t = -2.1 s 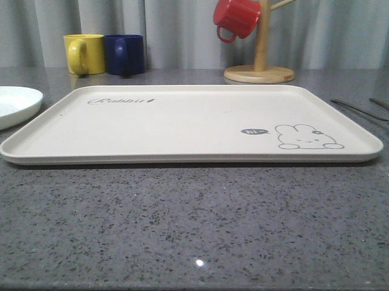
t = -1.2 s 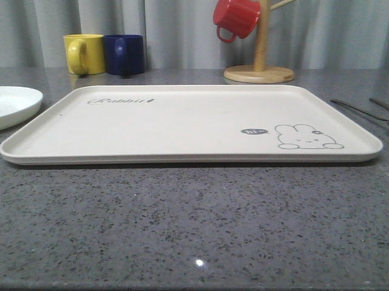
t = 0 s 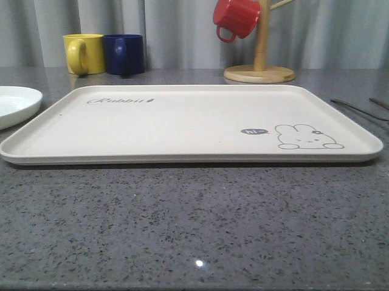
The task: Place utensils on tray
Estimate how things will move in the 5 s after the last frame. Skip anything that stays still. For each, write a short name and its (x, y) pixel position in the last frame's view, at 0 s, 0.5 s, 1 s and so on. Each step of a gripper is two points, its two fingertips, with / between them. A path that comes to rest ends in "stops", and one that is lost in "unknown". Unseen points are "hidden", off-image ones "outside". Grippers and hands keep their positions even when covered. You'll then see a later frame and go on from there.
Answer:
white round plate: (17, 107) (17, 107) (17, 107) (17, 107) (18, 106) (25, 69) (35, 7) (108, 62) (135, 108) (136, 115) (137, 118)
robot's left gripper: outside outside outside outside outside outside outside outside (54, 49)/(55, 49) (42, 51)/(65, 45) outside

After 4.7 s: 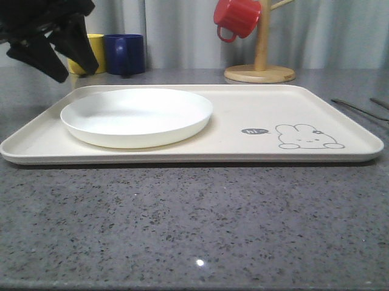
robot's left gripper: (39, 30)/(65, 24) outside outside outside outside stops
robot's right gripper: outside outside outside outside outside outside outside outside (385, 57)/outside (365, 87)/outside (359, 105)/outside

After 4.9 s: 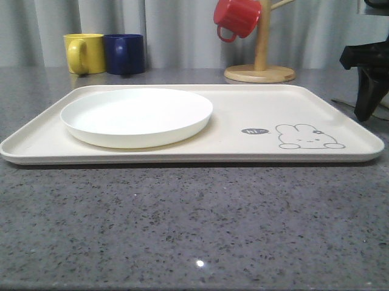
metal fork: (362, 110) (364, 110) (357, 90) (314, 64) (263, 94) (249, 116) (247, 125) stops
robot's right gripper: (359, 104)/outside (373, 107)/(387, 108) (376, 83)/(382, 84) (296, 45)/(301, 46) (249, 82)/(254, 83) (236, 106)/(241, 107) (228, 105)/(251, 109) (266, 53)/(295, 57) outside outside outside

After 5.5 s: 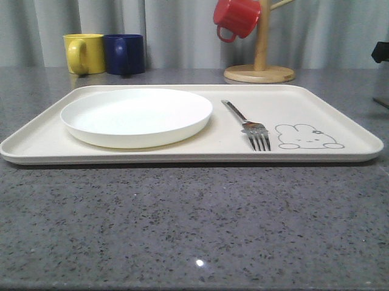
metal chopsticks: (382, 102) (351, 94) (300, 98) (289, 111) (278, 124) (276, 126) stops
robot's right gripper: outside (380, 43)/(388, 45) (282, 69)/(289, 70) (263, 98)/(270, 100) (254, 97)/(278, 102) (359, 51)/(388, 52) outside outside outside outside (343, 52)/(348, 53)

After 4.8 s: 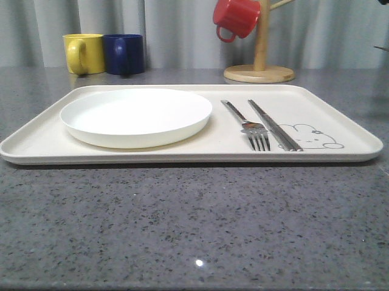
metal spoon: (383, 49) (327, 101) (306, 123) (307, 125) stops
robot's right gripper: outside (284, 82)/(288, 83) (287, 104)/(291, 104) (287, 108)/(293, 109) (278, 99)/(309, 102) (370, 15)/outside outside outside outside outside outside

